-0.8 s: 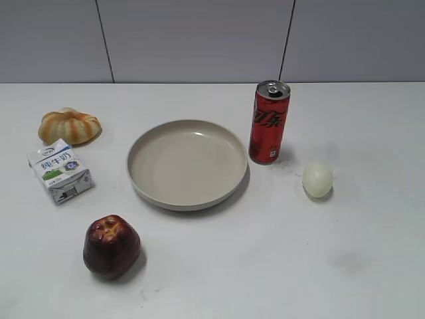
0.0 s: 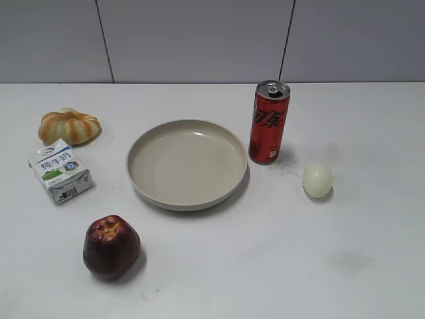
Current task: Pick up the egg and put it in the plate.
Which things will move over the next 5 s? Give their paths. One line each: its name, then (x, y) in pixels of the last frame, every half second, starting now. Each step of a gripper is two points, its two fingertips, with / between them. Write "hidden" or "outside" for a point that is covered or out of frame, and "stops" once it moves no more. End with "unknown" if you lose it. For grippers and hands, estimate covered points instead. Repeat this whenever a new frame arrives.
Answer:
pale egg: (317, 180) (317, 180) (317, 180) (317, 180) (311, 177) (270, 155) (229, 133) (198, 123) (177, 130) (170, 137) (193, 144)
robot's right gripper: outside outside outside (314, 155)/(352, 155) (302, 175)/(336, 173) (304, 184)/(332, 181) (244, 166)/(271, 157) (167, 100)/(194, 91) (166, 139)/(202, 124) (197, 98)/(233, 81) (318, 38)/(355, 34)

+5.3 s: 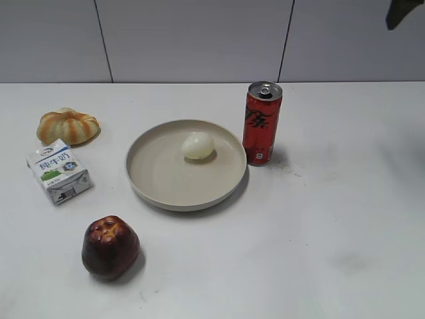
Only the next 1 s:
pale egg: (198, 146) (190, 139) (185, 134)
robot's right gripper: (387, 25)/outside outside/(299, 2) outside

